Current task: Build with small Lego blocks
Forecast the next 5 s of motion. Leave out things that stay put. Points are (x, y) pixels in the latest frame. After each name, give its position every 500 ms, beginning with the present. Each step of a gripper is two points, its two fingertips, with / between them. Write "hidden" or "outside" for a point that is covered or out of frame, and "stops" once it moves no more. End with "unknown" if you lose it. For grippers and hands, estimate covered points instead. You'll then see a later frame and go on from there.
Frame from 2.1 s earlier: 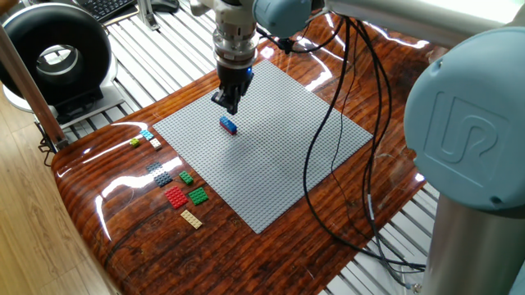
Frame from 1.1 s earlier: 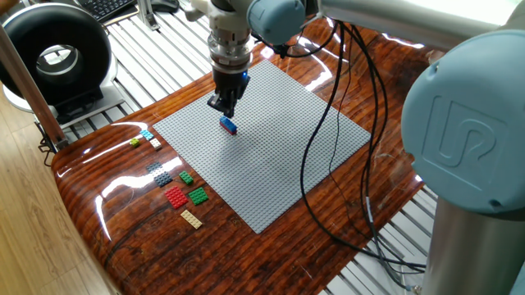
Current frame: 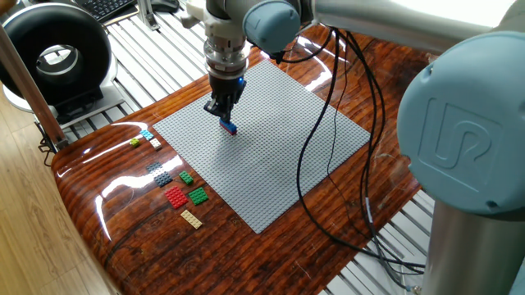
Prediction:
gripper: (225, 119)/(225, 119) (229, 116)/(229, 116) (231, 112)/(231, 112) (233, 110)/(233, 110) (223, 115)/(224, 114) (224, 114)/(224, 114) (220, 117)/(221, 117) (205, 127)/(206, 126) (198, 132)/(207, 126) (174, 141)/(189, 131) (166, 145)/(181, 134)

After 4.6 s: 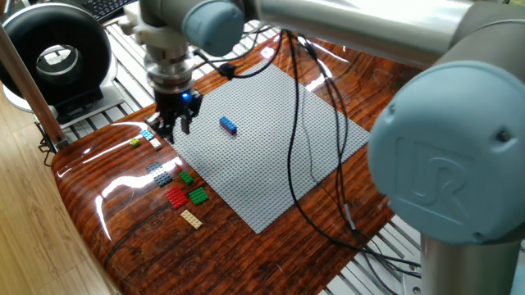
gripper: (173, 141)/(188, 131) (165, 145)/(181, 134) (157, 143)/(173, 133) (153, 142)/(169, 132) (147, 141)/(163, 132) (147, 139)/(163, 130) (147, 139)/(163, 131) (147, 137)/(163, 129) (147, 139)/(163, 131) (148, 145)/(164, 138) (149, 149)/(165, 140)

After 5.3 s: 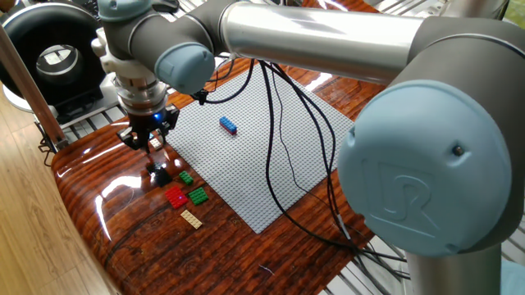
small white Lego brick: (155, 143) (155, 143) (155, 143) (155, 143) (151, 145) (148, 144) (155, 142) (176, 140) (181, 137) (208, 123) (212, 119)
gripper: (149, 150)/(164, 141) (151, 149)/(165, 141) (151, 148)/(165, 140) (149, 148)/(163, 140) (153, 145)/(153, 145) (150, 147)/(150, 147) (152, 146)/(153, 145) (174, 142)/(174, 142) (185, 137)/(186, 137) (206, 125)/(207, 125) (213, 118)/(213, 118)

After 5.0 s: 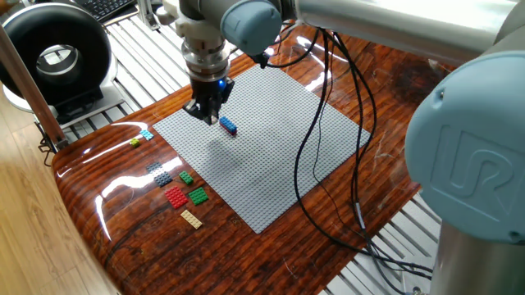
small white Lego brick: (212, 119) (215, 117) (220, 115) (225, 112) (226, 111) (228, 116) stops
gripper: (211, 120)/(212, 119) (219, 115)/(219, 115) (222, 113)/(222, 112) (225, 112)/(225, 112) (226, 115)/(227, 115) (226, 117)/(227, 117) (225, 116)/(225, 116) (226, 115)/(226, 115) (225, 113)/(226, 113) (224, 116)/(224, 116) (224, 118)/(225, 118)

